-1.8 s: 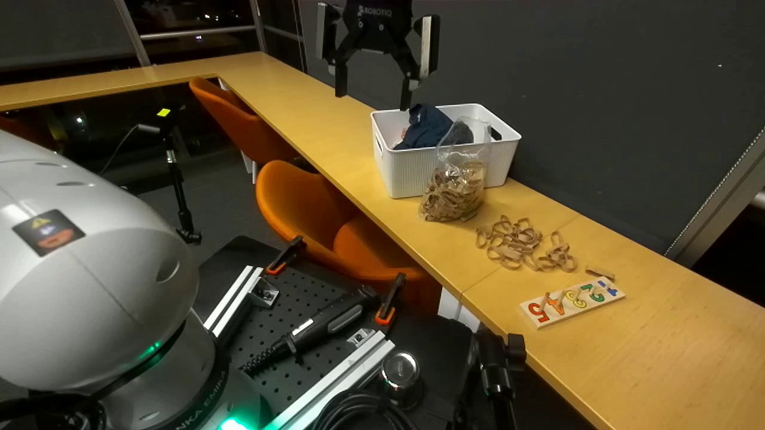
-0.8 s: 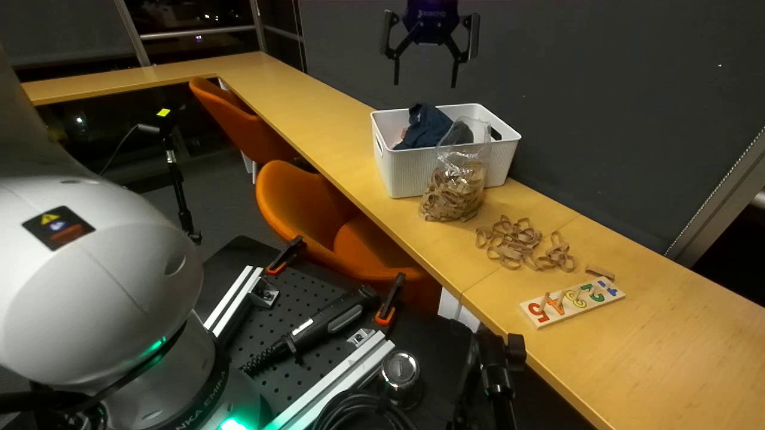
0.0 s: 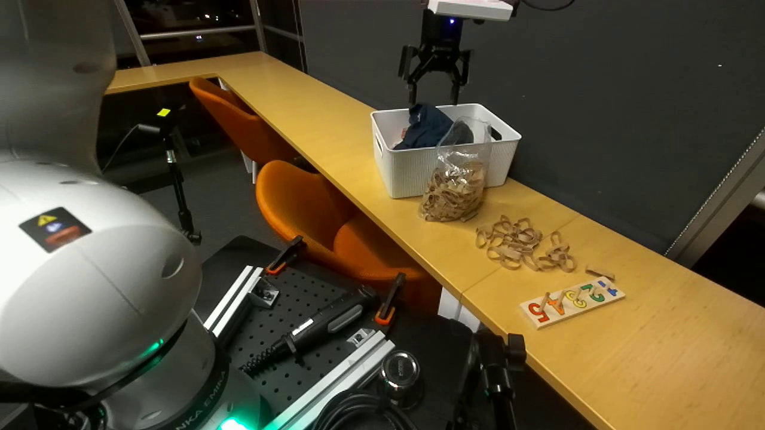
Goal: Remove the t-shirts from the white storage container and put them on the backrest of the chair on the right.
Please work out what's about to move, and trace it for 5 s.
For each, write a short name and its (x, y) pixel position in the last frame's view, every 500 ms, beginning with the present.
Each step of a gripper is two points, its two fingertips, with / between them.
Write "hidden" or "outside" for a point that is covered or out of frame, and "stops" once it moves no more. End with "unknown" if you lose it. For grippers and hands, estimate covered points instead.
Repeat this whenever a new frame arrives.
navy blue t-shirt: (433, 133) (433, 133) (433, 133) (433, 133) (433, 134) (432, 133) (427, 128) (396, 119) (365, 111) (339, 110) (325, 124)
gripper: (453, 105)/(415, 104) (461, 102)/(425, 104) (459, 110)/(426, 113) (455, 127)/(426, 130) (451, 136)/(426, 139) (445, 136)/(434, 138) (444, 117)/(441, 117) (421, 89)/(418, 90) (372, 68)/(369, 69) (316, 71)/(311, 71) (307, 94)/(304, 93)

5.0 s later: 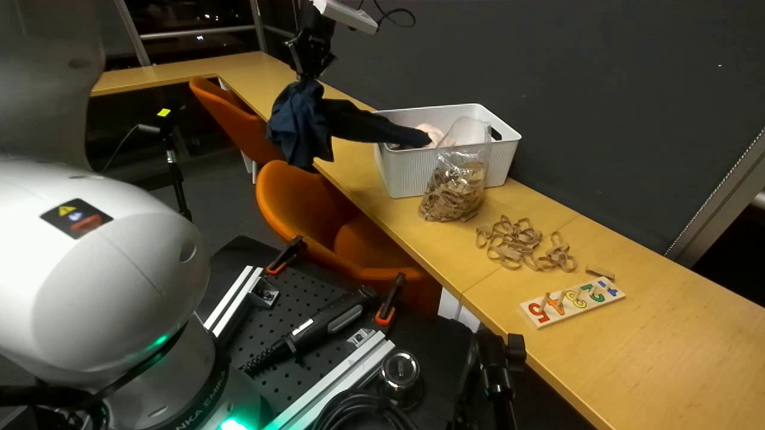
navy blue t-shirt: (325, 124) (303, 122) (266, 130) (256, 149) (271, 192) (274, 198) stops
gripper: (307, 94)/(304, 93) (277, 91)/(273, 90) (252, 84)/(249, 84) (245, 85)/(239, 84) (256, 77)/(235, 73) (305, 57)/(276, 53) (396, 43)/(363, 39) (455, 87)/(423, 83) (452, 125)/(423, 122) (439, 130)/(411, 128) (438, 142)/(411, 142)

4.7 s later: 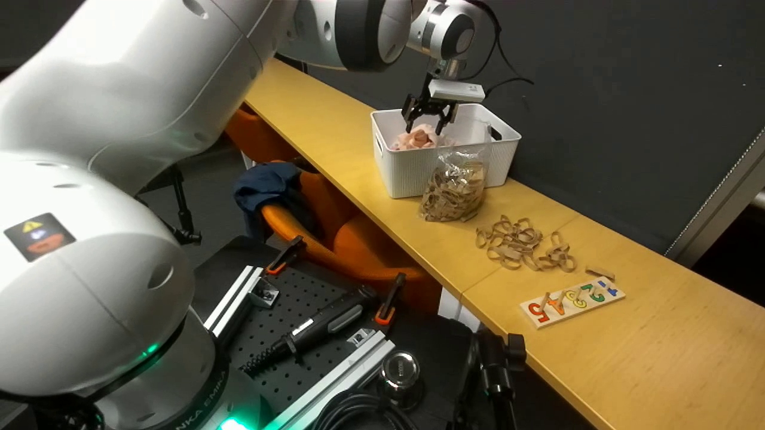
pale peach printed t-shirt: (421, 142) (421, 143) (419, 146) (418, 143) (412, 128) (407, 113) (398, 100) (368, 104) (350, 124) (303, 137) (287, 163)
gripper: (437, 134)/(410, 133) (438, 144)/(412, 144) (432, 148)/(414, 149) (425, 148)/(421, 148) (425, 141)/(424, 141) (427, 112)/(425, 112) (401, 70)/(399, 70) (356, 68)/(355, 68) (326, 102)/(325, 102) (274, 115)/(272, 115) (245, 107)/(238, 107)

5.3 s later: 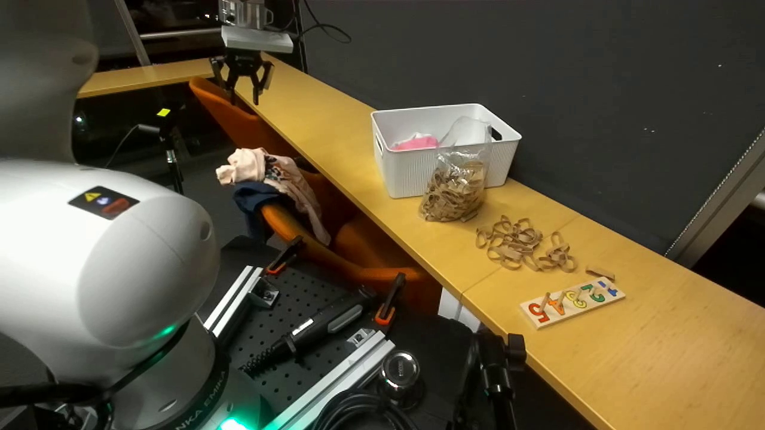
gripper: (255, 103)/(235, 104) (298, 82)/(262, 82) (361, 49)/(322, 47) (411, 45)/(370, 41) (434, 64)/(395, 58) (442, 84)/(407, 77) (437, 110)/(405, 103) (433, 128)/(403, 126) (423, 140)/(395, 140) (426, 146)/(399, 147) (429, 151)/(402, 152)

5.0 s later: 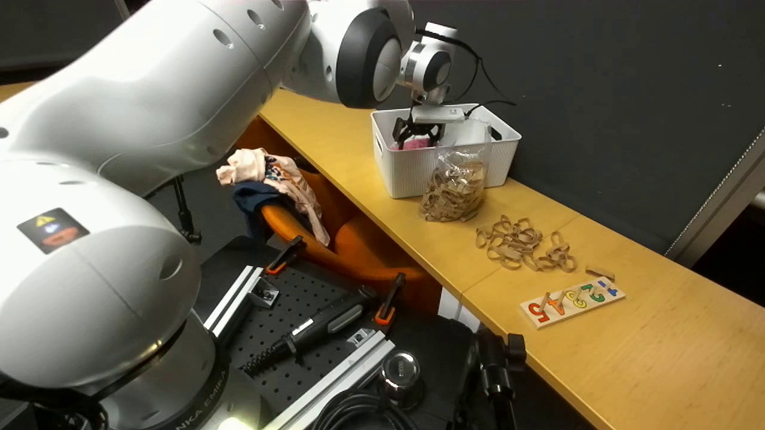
pink t-shirt with orange print: (416, 149) (416, 149) (416, 149) (418, 144) (422, 133) (421, 120) (397, 116) (359, 120) (305, 148) (284, 173) (280, 179)
gripper: (429, 151)/(402, 152) (424, 154)/(408, 155) (420, 150)/(419, 150) (427, 131)/(427, 131) (437, 104)/(437, 104) (433, 78)/(432, 78) (384, 75)/(384, 75) (319, 76)/(318, 76) (293, 100)/(293, 100) (285, 120)/(284, 120) (265, 125)/(265, 124)

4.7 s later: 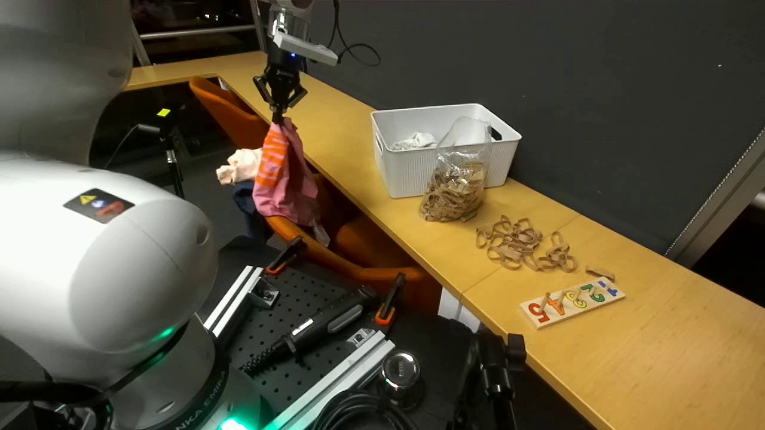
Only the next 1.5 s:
gripper: (278, 123)/(278, 123) (257, 126)/(256, 126) (246, 140)/(243, 139) (251, 143)/(231, 134)

